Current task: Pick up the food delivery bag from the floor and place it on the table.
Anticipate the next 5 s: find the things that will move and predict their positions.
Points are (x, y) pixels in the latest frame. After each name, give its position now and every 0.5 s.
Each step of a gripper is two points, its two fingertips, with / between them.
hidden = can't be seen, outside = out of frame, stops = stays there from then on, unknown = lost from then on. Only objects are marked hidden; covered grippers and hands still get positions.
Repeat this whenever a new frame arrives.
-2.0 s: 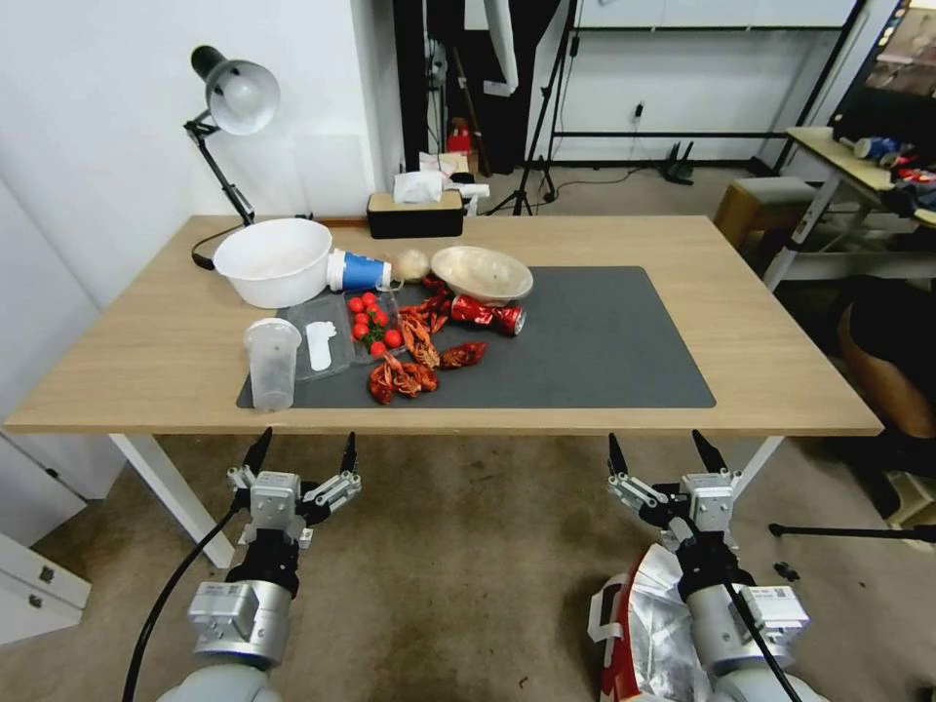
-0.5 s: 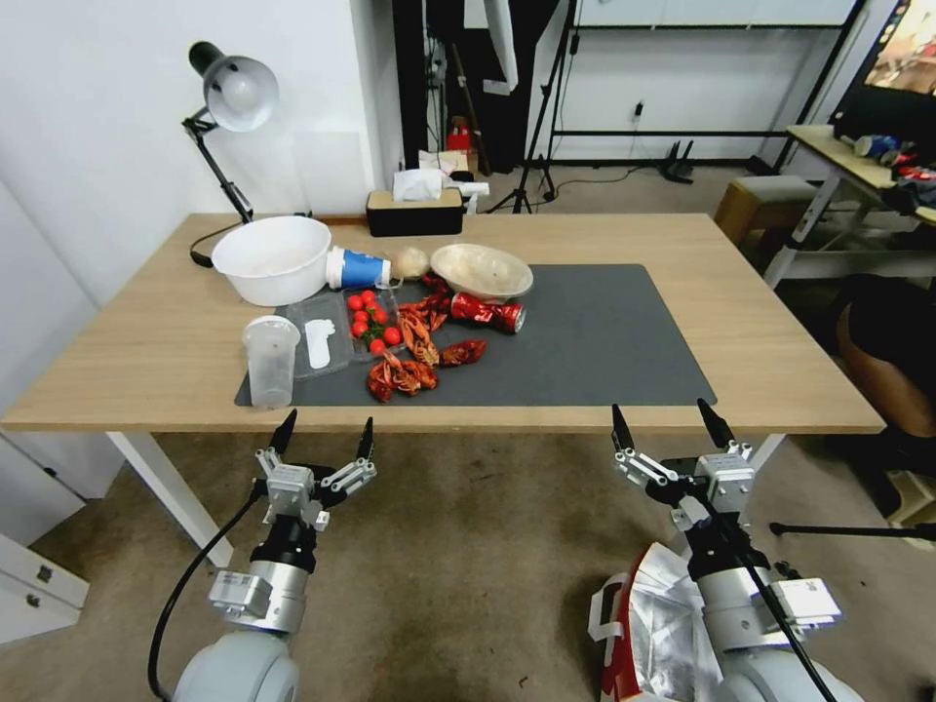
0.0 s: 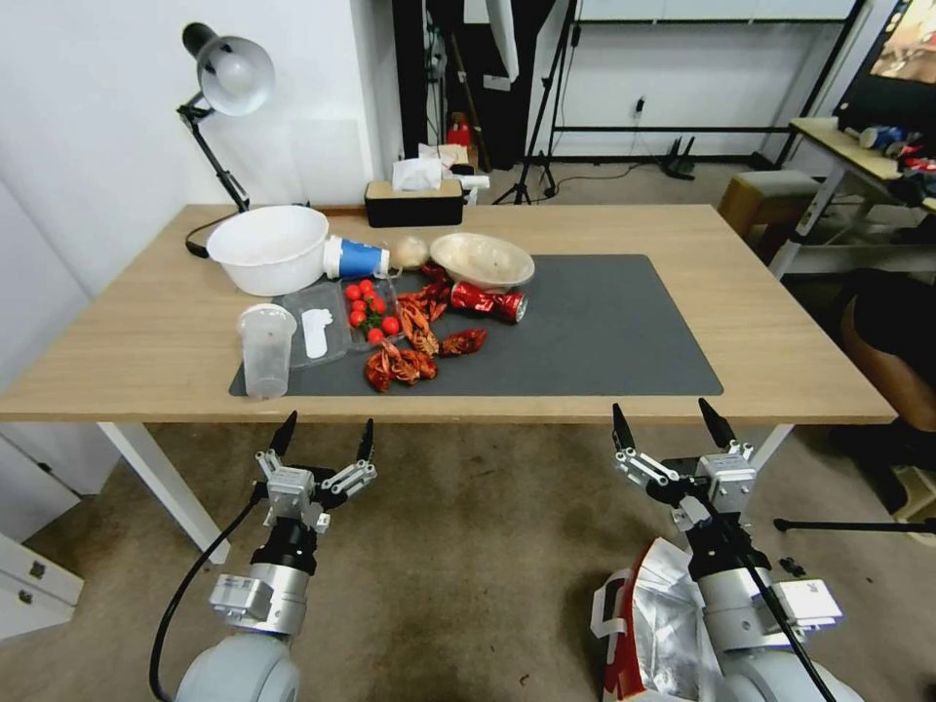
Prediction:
red and white food delivery bag: (683, 639) (687, 635) (692, 630) (694, 628) (698, 625) (702, 622) (705, 618) (709, 616) (714, 614) (720, 611) (725, 608)

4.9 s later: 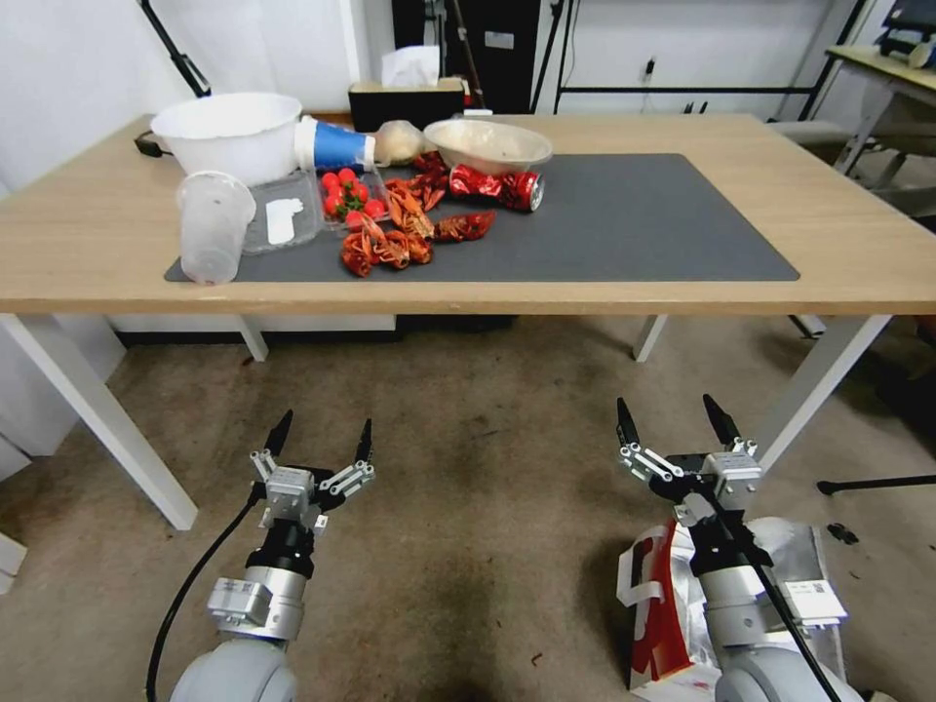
red and white food delivery bag: (724, 608) (729, 606) (734, 603) (741, 600) (751, 599) (760, 597) (765, 593) stops
robot's right gripper: (705, 397)/(622, 401) (709, 395)/(626, 398) (712, 393)/(629, 396) (711, 393)/(628, 396) (710, 395)/(628, 398) (711, 395)/(628, 397) (713, 395)/(629, 397) (713, 395)/(630, 397) (722, 392)/(638, 394) (802, 404)/(710, 402) (912, 452)/(812, 440)

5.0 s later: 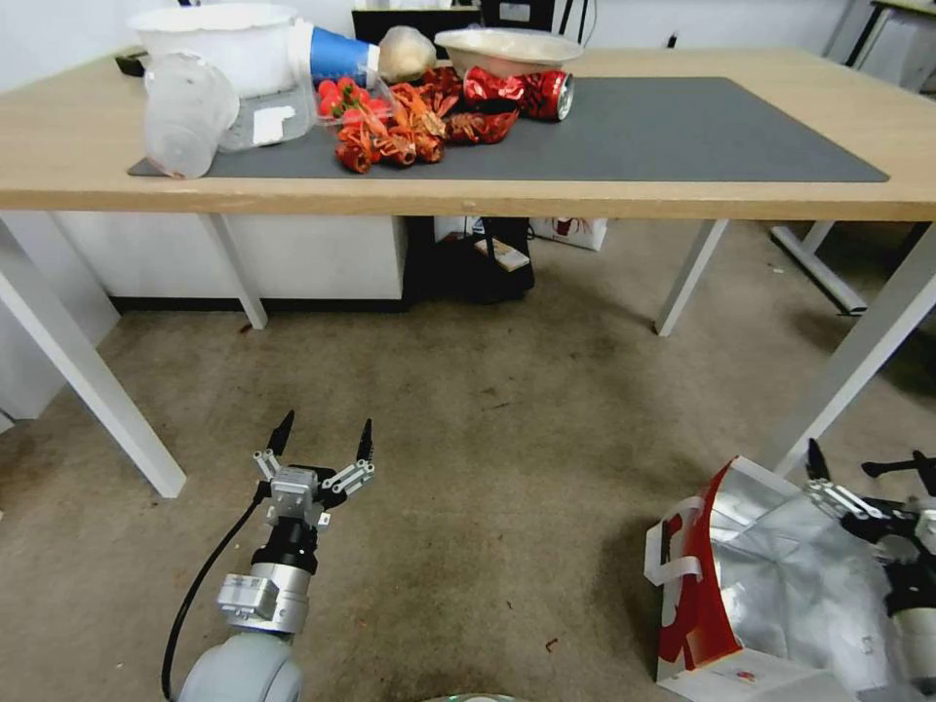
red and white food delivery bag: (768, 591) (768, 591) (768, 591) (768, 591) (768, 591) (768, 591) (766, 591) (756, 586) (748, 571) (715, 524) (705, 523)
robot's right gripper: (912, 452)/(812, 440) outside/(855, 479) outside/(872, 505) outside/(860, 507) (916, 520)/(845, 509) (874, 518)/(852, 515) (863, 519)/(862, 519) (840, 498)/(840, 498) (798, 415)/(797, 415) (753, 358)/(753, 359) (721, 346)/(720, 346)

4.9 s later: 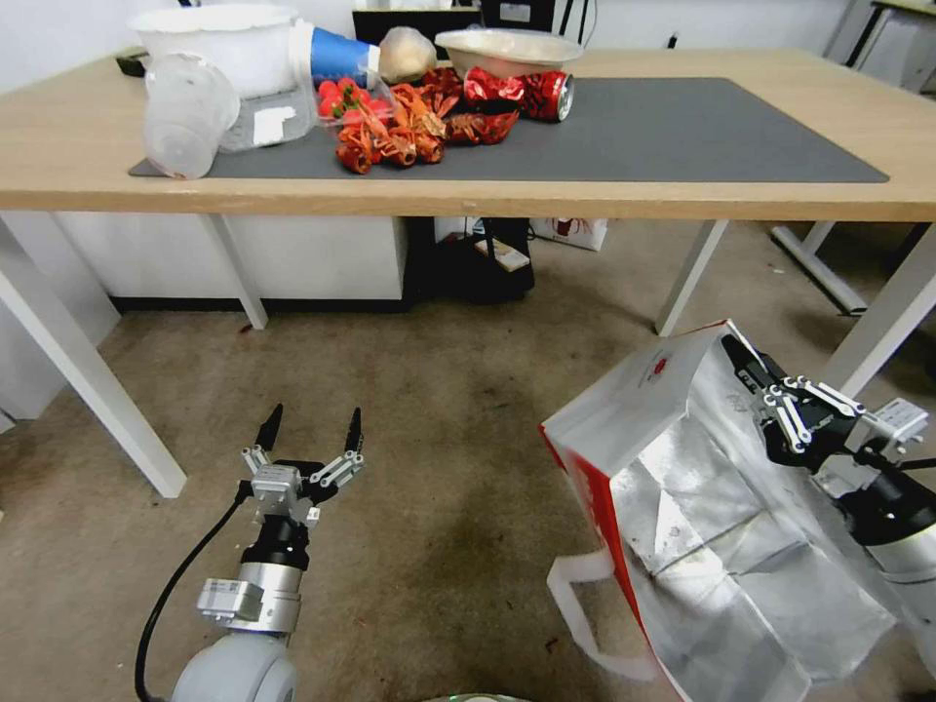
red and white food delivery bag: (708, 519) (694, 537) (681, 556) (676, 570) (676, 577) stops
robot's right gripper: (728, 343)/(727, 343) (701, 360)/(701, 360) (690, 399)/(690, 399) (691, 410)/(691, 410) (691, 416)/(691, 417) (693, 419)/(693, 419) stops

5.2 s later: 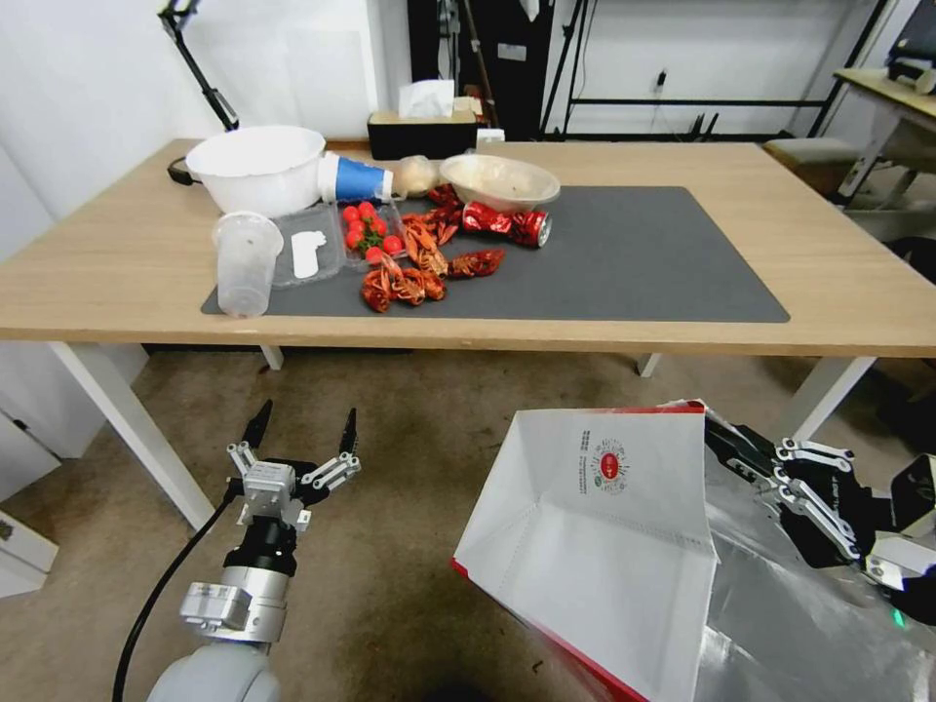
red and white food delivery bag: (680, 581) (679, 579) (675, 579) (673, 581) (672, 582) (668, 581) (666, 579) (664, 580) (663, 580) (660, 555) (652, 495)
robot's right gripper: (700, 423)/(699, 424) (700, 422)/(700, 422) (695, 422)/(695, 423) (693, 422)/(692, 423) (691, 425)/(691, 425) (685, 427)/(685, 427) (680, 424)/(680, 425) (679, 424)/(678, 425) (677, 425)/(677, 425) (678, 417)/(678, 417) (710, 315)/(710, 315)

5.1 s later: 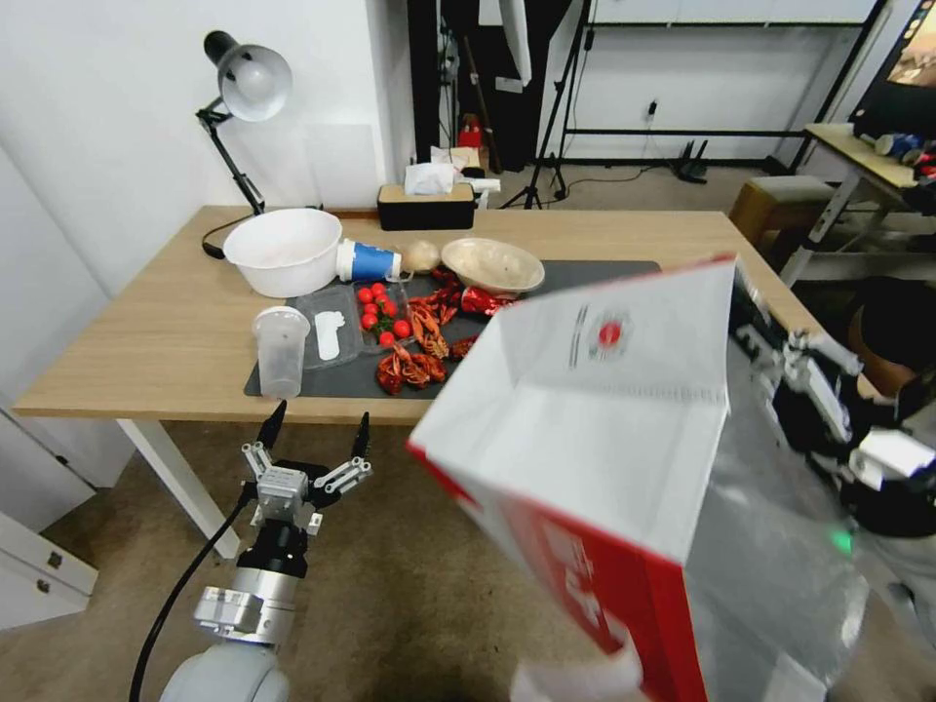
red and white food delivery bag: (651, 483) (668, 407) (708, 323) (725, 284) (740, 265) (728, 254) (711, 250) (699, 250) stops
robot's left gripper: (289, 401)/(368, 413) (290, 401)/(370, 413) (296, 405)/(376, 418) (305, 412)/(384, 426) (312, 417)/(390, 432) (313, 418)/(391, 433) (315, 419)/(393, 435) (316, 419)/(393, 435) (310, 418)/(387, 432) (303, 420)/(381, 433) (299, 436)/(374, 447)
robot's right gripper: (720, 287)/(720, 288) (780, 173)/(780, 173) (826, 94)/(826, 94) (858, 79)/(858, 79) (874, 101)/(874, 101) (850, 119)/(850, 118) (858, 112)/(833, 96) (861, 121)/(804, 96) (853, 155)/(774, 150) (854, 246)/(759, 246) (774, 378)/(694, 380)

